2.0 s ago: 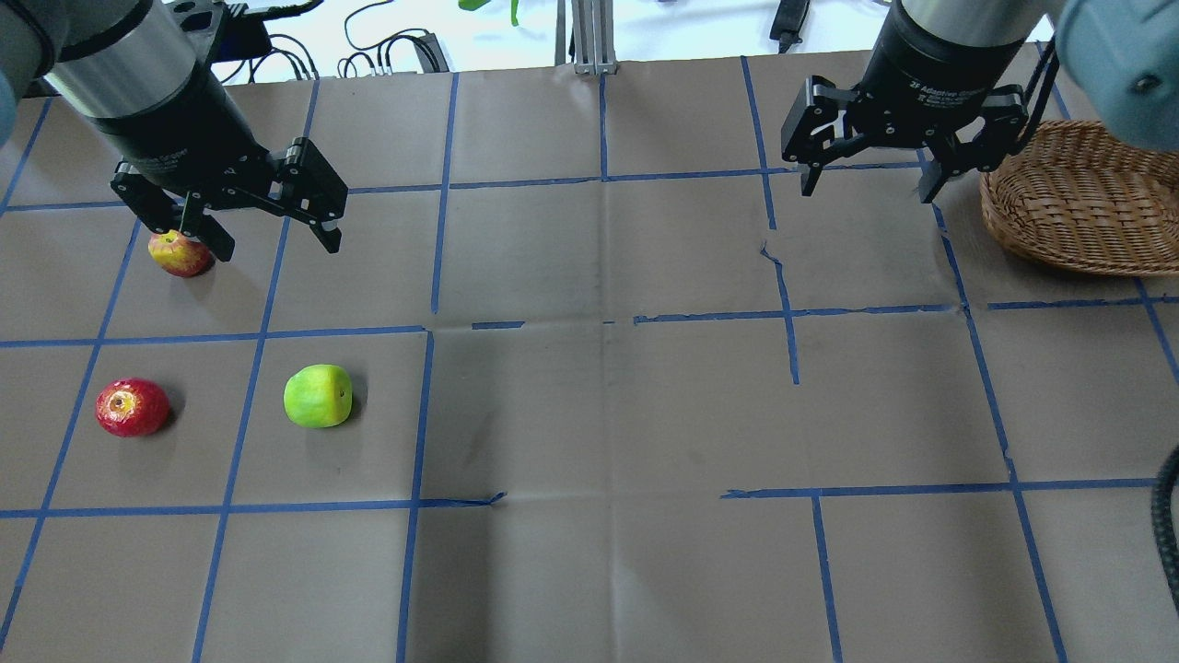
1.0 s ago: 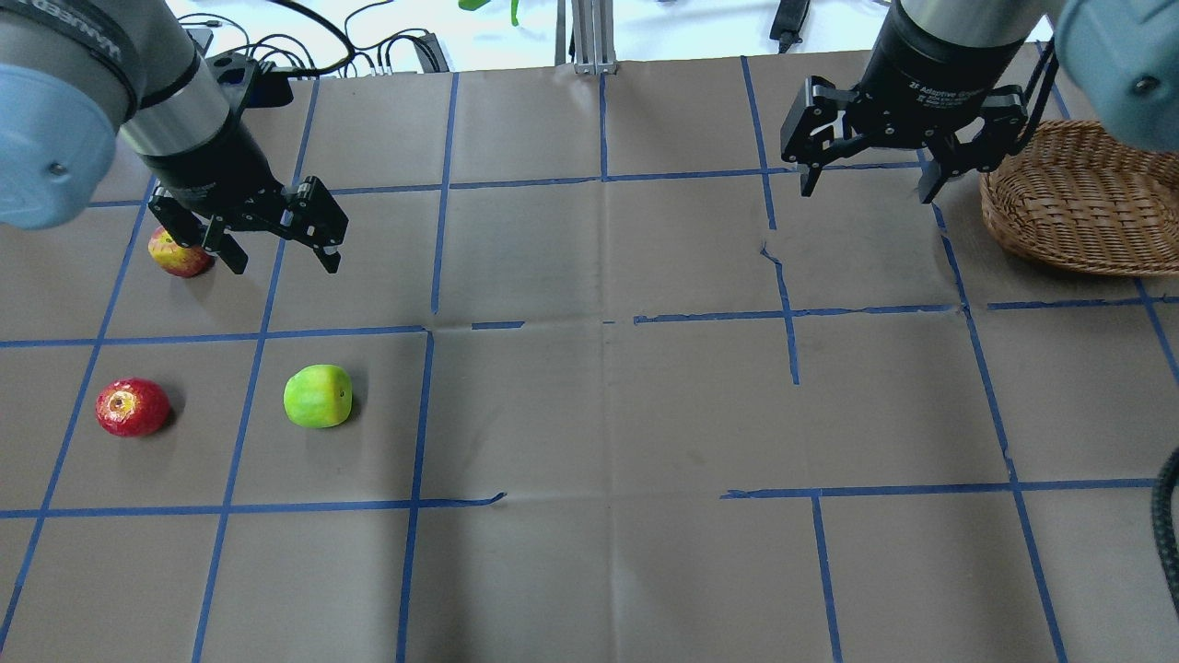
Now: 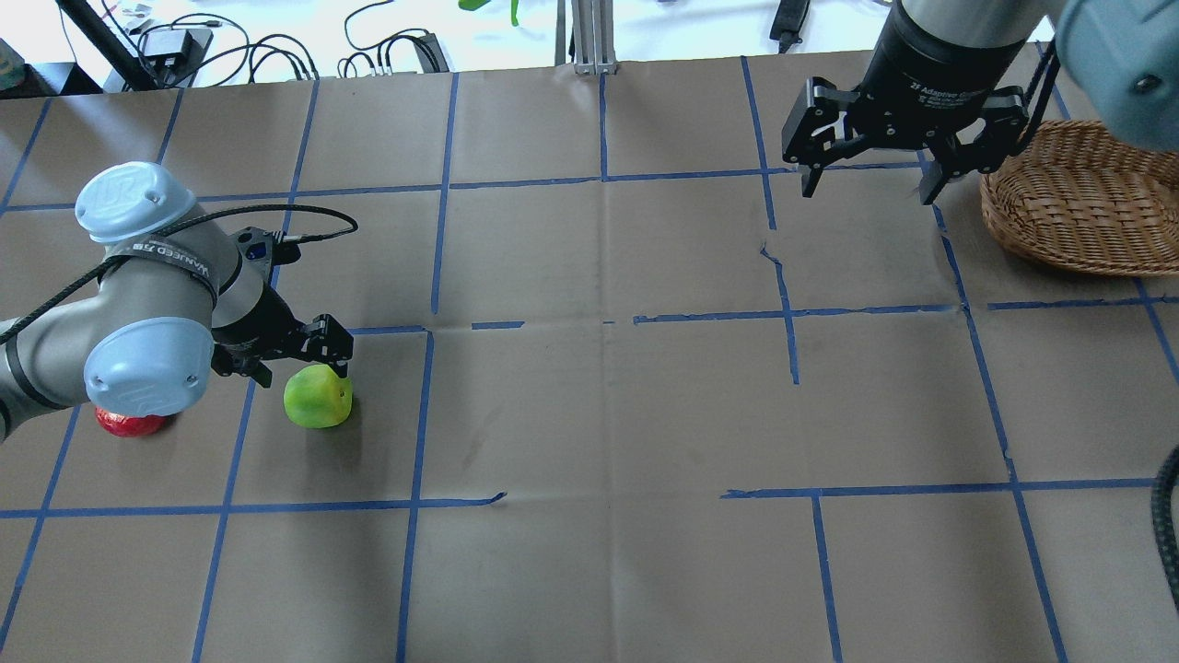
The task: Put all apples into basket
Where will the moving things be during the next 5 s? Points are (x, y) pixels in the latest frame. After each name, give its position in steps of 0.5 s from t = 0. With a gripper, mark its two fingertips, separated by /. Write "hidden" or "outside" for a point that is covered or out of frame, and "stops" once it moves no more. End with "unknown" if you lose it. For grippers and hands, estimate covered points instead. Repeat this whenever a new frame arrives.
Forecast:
green apple: (319, 396) (319, 396) (319, 396) (315, 391) (323, 353) (481, 300) (608, 293) stops
robot's left gripper: (274, 380)/(343, 371) (276, 387)/(343, 377) (283, 393)/(349, 384) (289, 400)/(340, 393) (300, 352)/(352, 349) (464, 293)/(517, 296) (584, 289)/(633, 295) (582, 298)/(629, 304) (574, 279)/(639, 285) (434, 214)/(506, 212) (152, 254)/(223, 260)
robot's right gripper: (810, 189)/(918, 196) (810, 190)/(918, 198) (810, 191)/(918, 199) (810, 190)/(918, 197) (810, 191)/(918, 199) (809, 192)/(918, 199) (811, 193)/(919, 200) (815, 202)/(923, 210) (800, 235)/(899, 241) (770, 290)/(853, 292) (717, 296)/(790, 302)

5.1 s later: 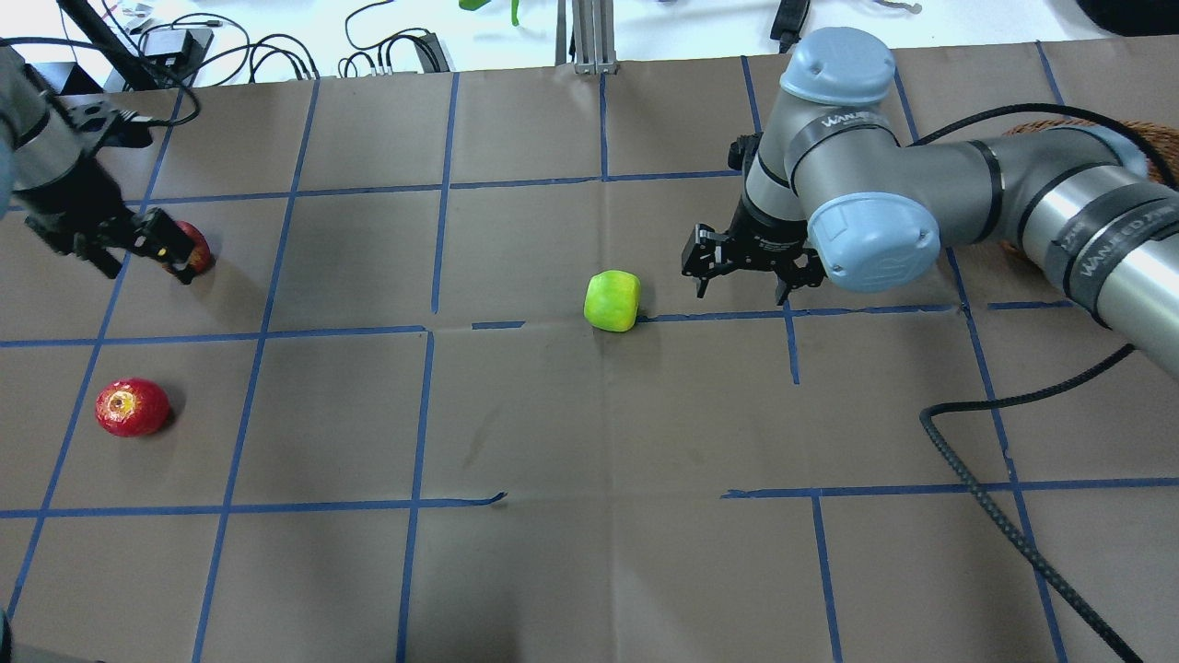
green apple: (612, 300) (612, 300) (612, 300) (613, 300) (710, 235) (940, 185) (1107, 179) (1164, 196) (1170, 209) stops
red apple: (133, 407) (133, 407) (133, 407) (129, 409) (129, 409) (133, 396) (215, 365) (386, 332) (539, 312) (590, 299) (607, 294)
robot's left gripper: (121, 273)/(190, 278) (55, 362)/(119, 369) (70, 387)/(134, 394) (80, 402)/(141, 408) (91, 409)/(149, 415) (98, 402)/(145, 407) (149, 359)/(202, 364) (367, 329)/(421, 334) (536, 308)/(586, 312) (583, 297)/(630, 300) (550, 254)/(617, 255)
robot's right gripper: (703, 292)/(775, 300) (608, 271)/(677, 283) (583, 283)/(647, 295) (591, 298)/(639, 306) (667, 237)/(717, 243) (915, 177)/(971, 175) (1115, 174)/(1171, 163) (1162, 205)/outside (1160, 207)/outside (1158, 185)/outside (1013, 167)/(1092, 159)

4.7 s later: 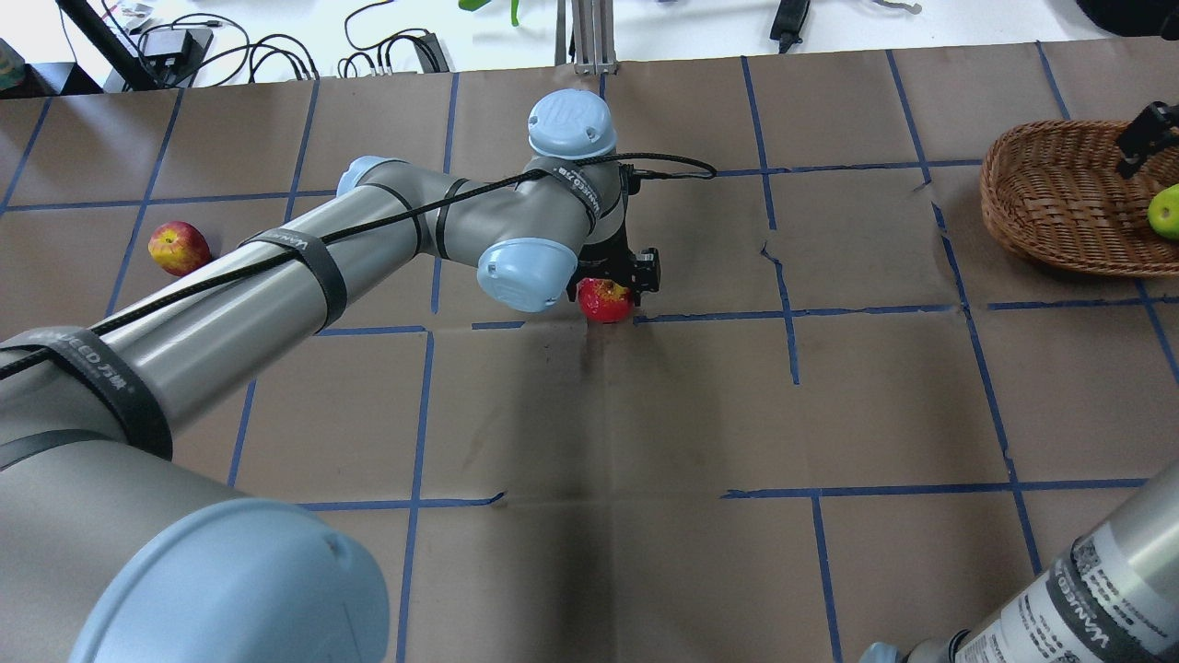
red apple: (606, 295) (607, 293) (608, 293) (608, 293) (611, 293) (636, 265) (740, 202) (946, 144) (1102, 151) (1130, 196) (1127, 202)
red-yellow apple: (181, 249) (181, 249) (181, 249) (181, 249) (181, 249) (181, 249) (184, 244) (232, 227) (413, 205) (569, 276) (586, 287)
robot's left gripper: (580, 296)/(632, 300) (500, 224)/(568, 224) (209, 196)/(275, 201) (120, 221)/(180, 231) (134, 214)/(191, 221) (149, 229)/(203, 234) (155, 247)/(201, 252) (195, 226)/(236, 230) (403, 207)/(450, 210) (553, 277)/(597, 282) (575, 292)/(625, 296)
robot's right gripper: (1127, 173)/outside (950, 176)/(1031, 172) (737, 212)/(812, 216) (592, 253)/(660, 264) (582, 285)/(645, 293) (594, 283)/(643, 289) (696, 194)/(748, 201) (931, 144)/(989, 136) (1084, 156)/(1141, 142) (1114, 201)/(1166, 189) (1114, 210)/(1167, 198)

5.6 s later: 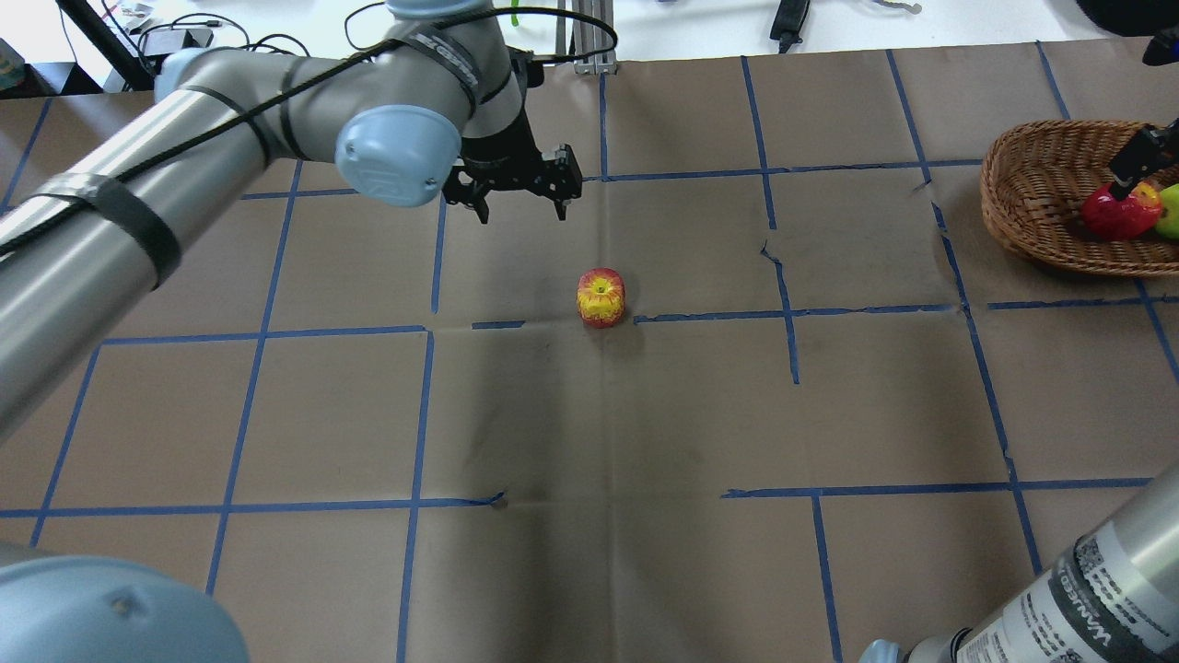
red-yellow apple: (601, 298) (601, 298) (601, 298) (601, 298) (604, 299) (697, 233) (851, 168) (1020, 165) (1062, 191) (1063, 204) (1063, 204)
robot's left gripper: (489, 219)/(560, 215) (358, 197)/(443, 184) (286, 245)/(382, 233) (245, 249)/(341, 232) stops
robot's right gripper: (1117, 195)/outside (936, 165)/(1009, 153) (699, 188)/(772, 190) (587, 258)/(652, 264) (577, 299)/(633, 304) (622, 243)/(667, 249) (824, 170)/(874, 170) (1009, 164)/(1056, 155) (1045, 201)/(1087, 190) (1048, 205)/(1108, 191) (1073, 173)/(1144, 157)

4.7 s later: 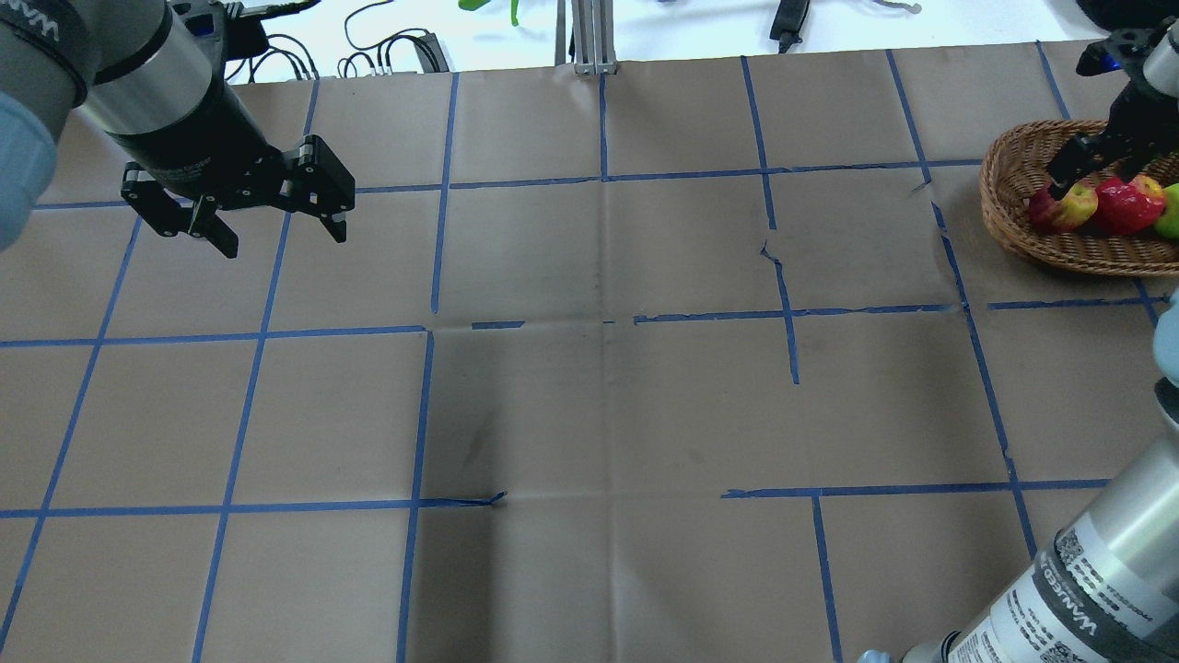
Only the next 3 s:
robot's right gripper: (1057, 196)/(1121, 181) (1072, 165)/(1148, 149) (1102, 169)/outside (1039, 174)/(1153, 172) (865, 170)/(976, 172) (813, 184)/(922, 189) (812, 185)/(921, 189)

